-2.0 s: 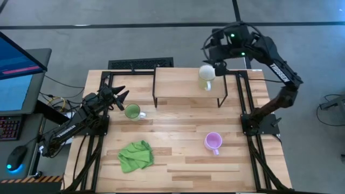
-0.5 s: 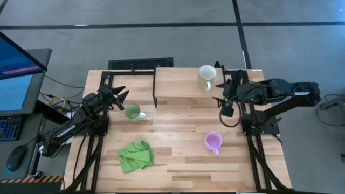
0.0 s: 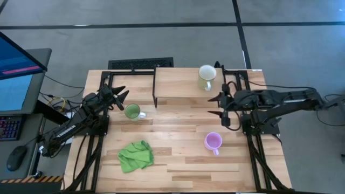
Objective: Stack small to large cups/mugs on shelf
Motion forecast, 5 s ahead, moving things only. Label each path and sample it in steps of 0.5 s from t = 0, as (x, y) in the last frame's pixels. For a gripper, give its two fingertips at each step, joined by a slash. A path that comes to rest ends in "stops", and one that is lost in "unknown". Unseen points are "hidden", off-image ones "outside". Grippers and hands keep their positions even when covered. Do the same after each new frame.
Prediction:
robot's left gripper: (126, 87)/(129, 91) (126, 87)/(129, 91) (126, 87)/(129, 91) (126, 87)/(129, 91) (125, 86)/(128, 90) (129, 95)/(129, 101) (123, 96)/(124, 99) (128, 100)/(131, 102) (128, 105)/(132, 108) stops
robot's right gripper: (207, 112)/(208, 101) (206, 114)/(206, 104) (205, 113)/(205, 104) (208, 114)/(208, 105) (213, 115)/(212, 106) (214, 119)/(213, 110) stops

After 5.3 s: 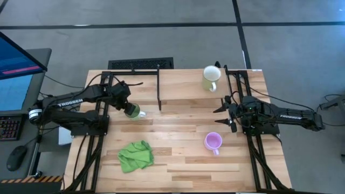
robot's left gripper: (129, 107)/(134, 110) (123, 102)/(128, 105) (123, 105)/(128, 108) (124, 108)/(129, 110) (124, 110)/(130, 113) (125, 111)/(130, 115) (125, 111)/(130, 114) (125, 110)/(130, 113) (125, 111)/(130, 113) (125, 109)/(129, 112) (127, 110)/(128, 110)

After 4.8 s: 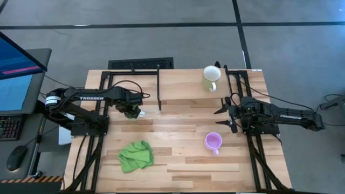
green mug with white handle: (134, 112) (134, 112) (134, 112) (137, 105) (140, 98) (143, 91) (156, 79) (167, 79) (172, 86) (176, 91) (176, 94)
robot's left gripper: (126, 110)/(128, 110) (127, 110)/(128, 110) (128, 110)/(128, 110) (131, 109)/(131, 109) (135, 98)/(135, 98) (137, 84)/(137, 84) (151, 71)/(151, 71) (163, 70)/(163, 70) (170, 73)/(170, 73) (176, 82)/(176, 82) (174, 81)/(174, 81)

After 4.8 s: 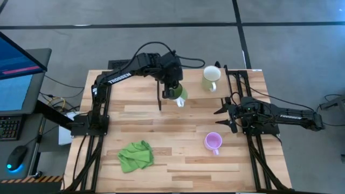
green mug with white handle: (178, 94) (174, 94) (169, 90) (168, 88) stops
robot's left gripper: (176, 84)/(176, 84) (173, 86)/(173, 86) (166, 80)/(166, 80) (167, 80)/(167, 80) stops

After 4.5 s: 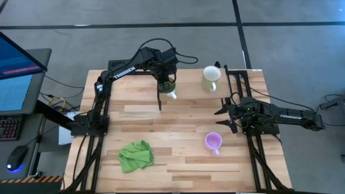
robot's left gripper: (165, 79)/(165, 81) (165, 77)/(166, 81) (170, 73)/(171, 76) (174, 70)/(175, 74) (176, 68)/(177, 72) (176, 62)/(177, 66) (173, 49)/(174, 54) (174, 44)/(175, 49) (156, 44)/(159, 48) (139, 57)/(142, 61) (126, 72)/(128, 75)
robot's right gripper: (215, 123)/(214, 114) (215, 123)/(214, 114) (215, 123)/(214, 114) (215, 123)/(214, 114) (216, 123)/(214, 114) (215, 121)/(213, 112) (217, 117)/(215, 108) (214, 112)/(212, 102) (215, 111)/(212, 100) (214, 111)/(212, 100) (207, 105)/(205, 94)

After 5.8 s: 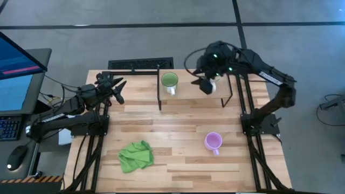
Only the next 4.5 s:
robot's left gripper: (123, 77)/(126, 80) (124, 79)/(126, 82) (123, 80)/(126, 82) (119, 81)/(122, 84) (118, 84)/(121, 86) stops
robot's right gripper: (192, 83)/(193, 74) (182, 75)/(185, 66) (181, 70)/(184, 61) (179, 72)/(183, 63) (174, 77)/(178, 69) (174, 72)/(179, 65) (172, 78)/(177, 70) (173, 77)/(177, 72) (175, 75)/(175, 74) (176, 75)/(176, 75)

